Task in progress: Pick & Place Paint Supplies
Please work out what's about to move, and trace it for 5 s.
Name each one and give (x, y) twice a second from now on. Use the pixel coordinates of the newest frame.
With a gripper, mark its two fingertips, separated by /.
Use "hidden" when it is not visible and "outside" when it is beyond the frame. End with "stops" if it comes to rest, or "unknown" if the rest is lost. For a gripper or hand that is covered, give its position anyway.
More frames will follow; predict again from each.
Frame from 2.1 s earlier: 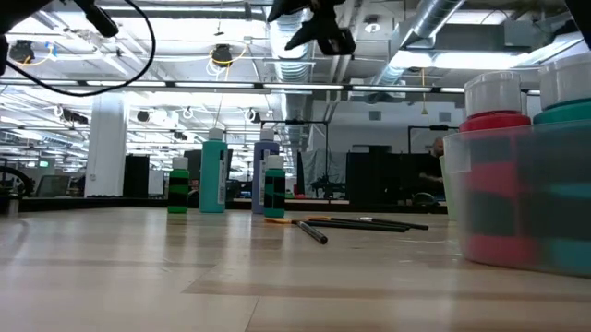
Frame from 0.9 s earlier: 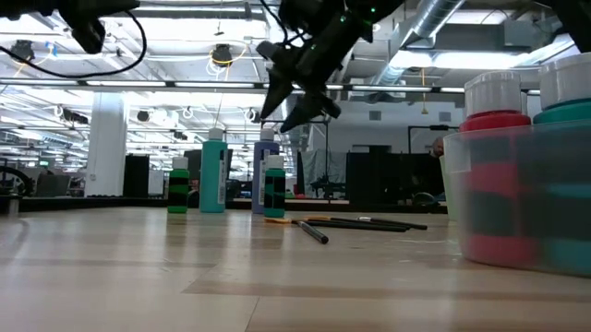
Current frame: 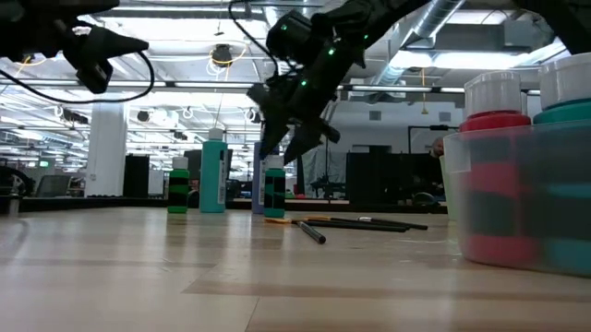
small teal paint bottle: (274, 187) (279, 187) (336, 139) (394, 92) (440, 53) hidden hidden hidden hidden hidden hidden
robot's left gripper: (129, 27)/(116, 7) (126, 22)/(111, 1) (98, 17)/outside (101, 16)/outside (103, 30)/(79, 9) (112, 28)/(90, 7) (117, 30)/(96, 10) stops
robot's right gripper: (262, 156)/(281, 162) (265, 171)/(282, 175) (274, 164)/(284, 167) (325, 85)/(334, 92) (431, 31)/(440, 40) (533, 42)/(543, 48) (560, 73)/(568, 81) (588, 111)/outside outside outside outside

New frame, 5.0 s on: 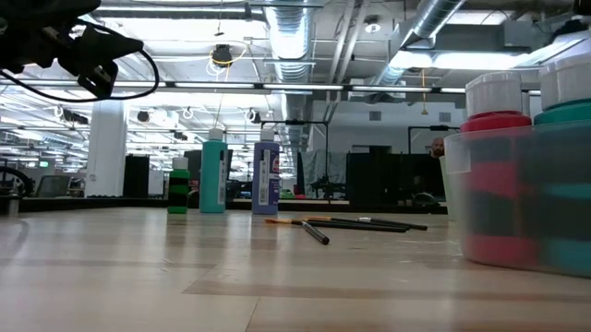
large purple paint bottle: (266, 173) (266, 173) (266, 173) (266, 173) (266, 173) (266, 173) (266, 173) (267, 173) (266, 173) (264, 156) (303, 72)
robot's right gripper: outside outside outside (480, 40)/(484, 74) (339, 64)/(354, 82) (259, 96)/(277, 105) (260, 97)/(281, 105) (254, 126)/(275, 133) (260, 138)/(273, 141) (265, 127)/(272, 129) (301, 37)/(307, 42)

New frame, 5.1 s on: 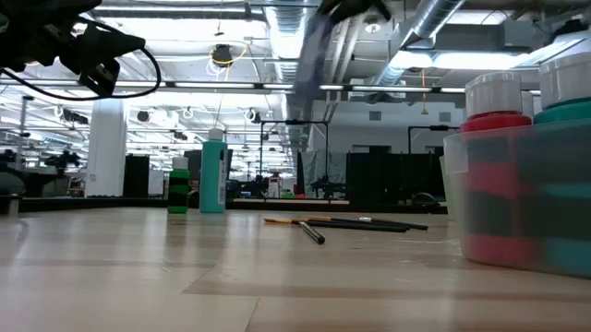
large purple paint bottle: (313, 53) (425, 28) (512, 18) (574, 30) (589, 77) (589, 97) (589, 109) (589, 119) (589, 129) (589, 138) (589, 144)
clear plastic tub: (545, 199) (545, 199) (545, 199) (545, 199) (545, 199) (545, 199) (549, 199) (553, 199) (556, 200) (559, 200) (561, 200)
robot's left gripper: (118, 25)/(98, 5) (118, 24)/(98, 4) (118, 24)/(98, 4) (118, 21)/(98, 1) (118, 21)/outside (118, 19)/outside (118, 17)/outside stops
robot's right gripper: (319, 15)/(324, 21) outside outside outside outside outside outside outside outside outside outside

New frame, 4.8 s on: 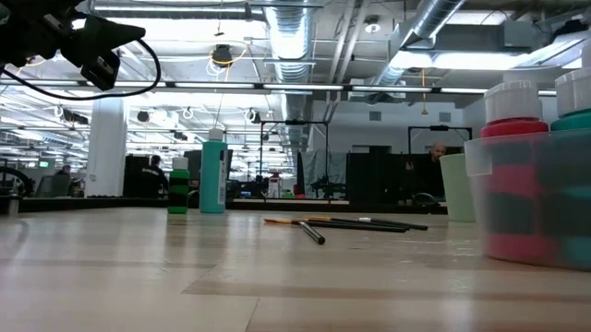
large turquoise paint bottle: (213, 172) (213, 172) (213, 172) (213, 172) (213, 172) (213, 172) (212, 172) (210, 148) (273, 35) (390, 6) (449, 3)
robot's right gripper: outside outside/(521, 19) (338, 3)/(354, 22) (254, 43)/(271, 58) (213, 65)/(230, 78) (200, 111)/(218, 119) (204, 130)/(217, 135) (213, 108)/(220, 111) outside/(278, 2) outside outside

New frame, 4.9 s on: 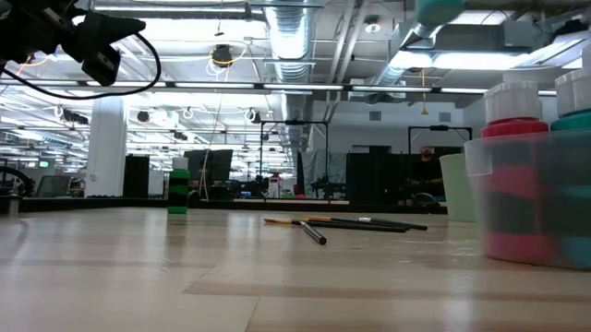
large turquoise paint bottle: (440, 0) (485, 14) (505, 83) (514, 111) (526, 136) (541, 139) (534, 148) stops
robot's right gripper: outside outside (490, 11)/(497, 19) (496, 43)/(504, 50) (502, 62)/(514, 71) (490, 43)/(507, 57) outside outside (205, 60)/(223, 72) (179, 63)/(200, 74) (167, 75)/(189, 85)

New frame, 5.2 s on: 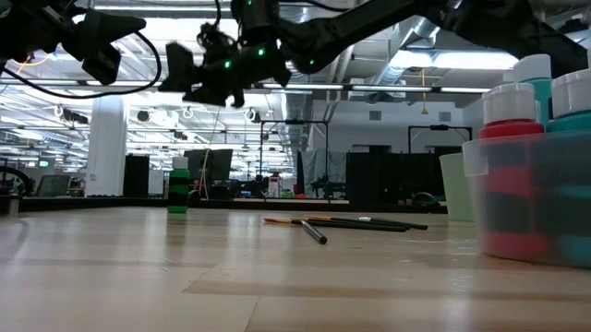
small green paint bottle: (178, 186) (178, 186) (178, 186) (178, 186) (184, 166) (200, 116) (216, 65) hidden hidden hidden hidden
robot's right gripper: (161, 88)/(184, 98) (155, 128)/(177, 135) (165, 140)/(187, 147) (163, 160)/(185, 166) (169, 159)/(184, 164) (173, 161)/(181, 165) (197, 72)/(204, 78) outside outside outside outside/(421, 5)

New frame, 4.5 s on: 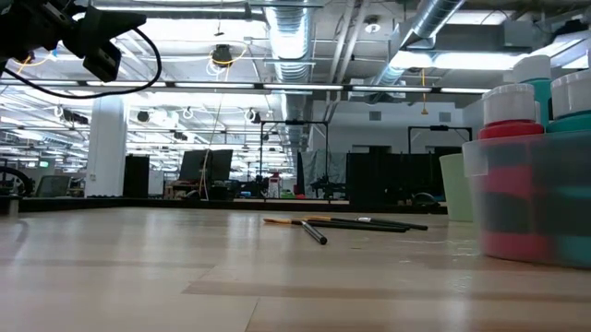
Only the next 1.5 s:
robot's right gripper: outside outside/(421, 5) (466, 36)/(453, 52) (473, 69)/(458, 82)

